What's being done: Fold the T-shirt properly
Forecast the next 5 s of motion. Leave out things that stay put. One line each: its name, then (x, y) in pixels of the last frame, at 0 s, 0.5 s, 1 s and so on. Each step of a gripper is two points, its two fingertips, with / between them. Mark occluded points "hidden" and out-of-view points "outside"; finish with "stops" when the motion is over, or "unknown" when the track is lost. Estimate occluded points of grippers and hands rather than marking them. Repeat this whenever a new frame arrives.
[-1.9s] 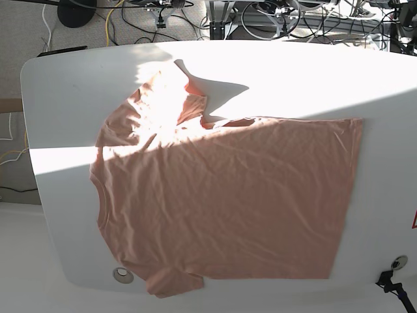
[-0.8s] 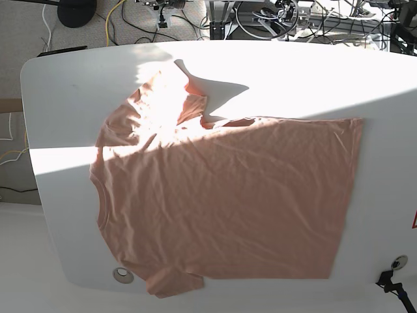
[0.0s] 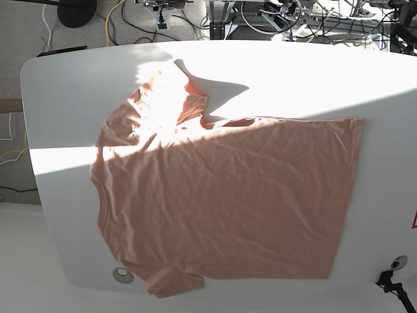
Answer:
robot's left gripper: (282, 30)/(282, 30) (282, 21)/(282, 21) (283, 5)/(282, 5) outside outside outside (320, 37)/(319, 37) (360, 85)/(331, 85) (391, 109)/(369, 117) (396, 114)/(375, 124) (397, 116)/(376, 126)
robot's right gripper: (170, 8)/(169, 8) (167, 4)/(167, 4) outside outside outside outside (156, 29)/(153, 29) (169, 78)/(151, 75) (157, 81)/(146, 73) (169, 80)/(159, 72) (174, 89)/(165, 80)

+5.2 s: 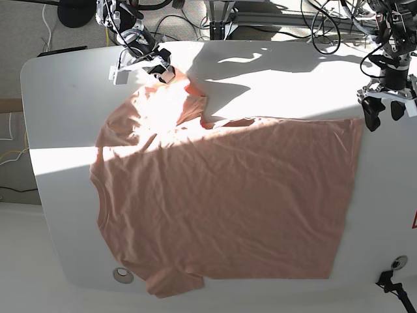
pink T-shirt: (218, 189) (218, 189) (218, 189) (218, 189) (218, 189) (221, 180) (226, 161) (224, 160) (224, 170) (225, 177) (225, 183)
robot's left gripper: (398, 122)/(377, 131) (387, 132)/(366, 140) (371, 130)/(353, 139) (363, 132)/(350, 138) (356, 132)/(354, 133) (353, 116)/(352, 116) (363, 79)/(363, 79) (377, 118)/(376, 118) (357, 153)/(357, 153) (361, 171)/(361, 171) (363, 177)/(362, 177)
robot's right gripper: (170, 85)/(168, 83) (171, 82)/(171, 82) (171, 82)/(171, 82) (171, 82)/(171, 82) (172, 83)/(171, 83) (170, 83)/(170, 83) (170, 41)/(170, 41) (163, 84)/(163, 84) (158, 131)/(158, 131) (141, 167)/(141, 167) (134, 182)/(134, 182)

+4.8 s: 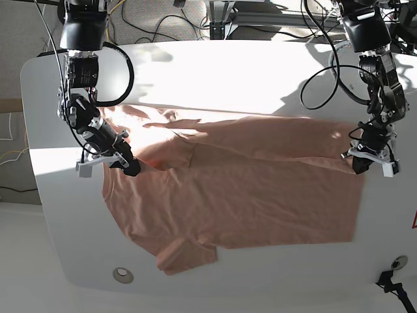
pink T-shirt: (225, 181) (225, 185) (226, 187) (226, 188) (226, 188) (226, 188) (226, 188) (226, 187) (226, 187) (227, 167) (228, 144)
robot's left gripper: (362, 176)/(362, 176) (364, 176)/(363, 176) (371, 178)/(370, 178) (396, 181)/(375, 189) (404, 166)/(379, 167) (404, 159)/(378, 159) (403, 152)/(377, 152) (389, 144)/(365, 147) (373, 140)/(351, 142) (362, 130)/(361, 131) (360, 85)/(359, 85)
robot's right gripper: (135, 178)/(135, 178) (136, 189)/(136, 189) (136, 193)/(136, 193) (136, 204)/(125, 190) (123, 151)/(98, 153) (116, 132)/(92, 134) (114, 131)/(107, 132) (111, 132)/(109, 132) (117, 132)/(115, 132) (119, 117)/(117, 118) (106, 66)/(104, 66)

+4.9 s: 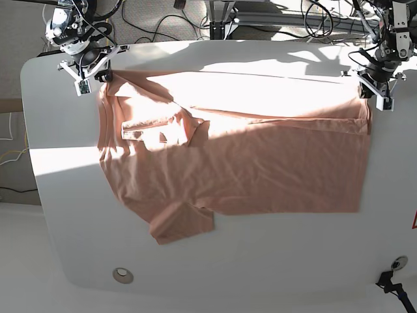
pink T-shirt: (229, 147) (227, 129) (225, 118) stops
robot's left gripper: (363, 95)/(362, 95) (362, 64)/(361, 64) (396, 100)/(374, 99) (390, 169)/(368, 171) (377, 189)/(358, 192) (364, 183)/(347, 185) (354, 181)/(353, 181) (355, 181)/(353, 181) (355, 181)/(353, 181) (351, 177)/(350, 177) (351, 177)/(350, 177)
robot's right gripper: (107, 79)/(106, 79) (105, 57)/(103, 57) (93, 77)/(85, 78) (89, 154)/(80, 154) (101, 176)/(93, 176) (104, 193)/(97, 192) (141, 212)/(133, 211) (170, 217)/(163, 215) (154, 217)/(131, 212) (147, 203)/(124, 199) (179, 205)/(156, 202)

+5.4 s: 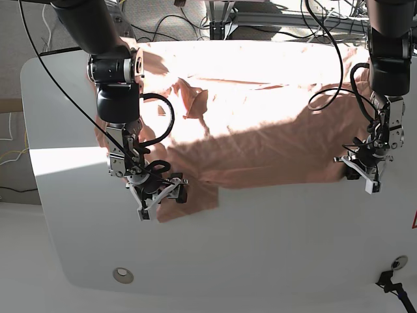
pink T-shirt: (226, 117) (225, 117) (225, 117) (224, 116) (225, 108) (225, 96) (224, 91) (224, 89) (224, 87) (225, 89) (223, 104)
robot's left gripper: (351, 177)/(350, 177) (351, 177)/(350, 177) (351, 177)/(350, 177) (349, 182)/(348, 182) (367, 169)/(366, 169) (357, 137)/(356, 137) (364, 120)/(362, 120) (373, 111)/(361, 108) (381, 146)/(365, 144) (342, 104)/(341, 104) (334, 131)/(334, 131)
robot's right gripper: (181, 203)/(165, 202) (164, 209)/(148, 208) (161, 208)/(160, 208) (157, 208)/(156, 208) (148, 181)/(147, 182) (150, 135)/(149, 136) (145, 111)/(144, 111) (154, 99)/(132, 105) (146, 141)/(118, 147) (159, 108)/(159, 108) (155, 131)/(154, 131)

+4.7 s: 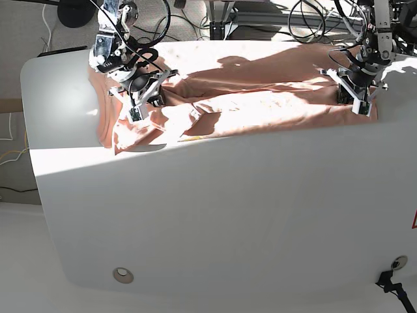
pink T-shirt: (226, 91) (222, 113) (221, 117) (221, 117) (220, 118) (194, 119) (187, 119) (186, 119) (184, 120) (189, 122) (194, 122)
robot's left gripper: (341, 108)/(341, 108) (335, 132)/(332, 131) (385, 125)/(362, 127) (354, 120)/(333, 120) (341, 126)/(340, 126) (273, 128)/(272, 127) (238, 136)/(229, 133) (233, 136)/(223, 129) (259, 135)/(259, 134) (267, 136)/(267, 136) (273, 138)/(272, 137)
robot's right gripper: (161, 108)/(161, 108) (152, 134)/(151, 134) (152, 134)/(151, 134) (152, 134)/(151, 134) (152, 133)/(152, 133) (152, 133)/(152, 133) (156, 133)/(155, 133) (156, 133)/(155, 133) (151, 161)/(147, 162) (89, 142)/(68, 133) (130, 134)/(113, 126)

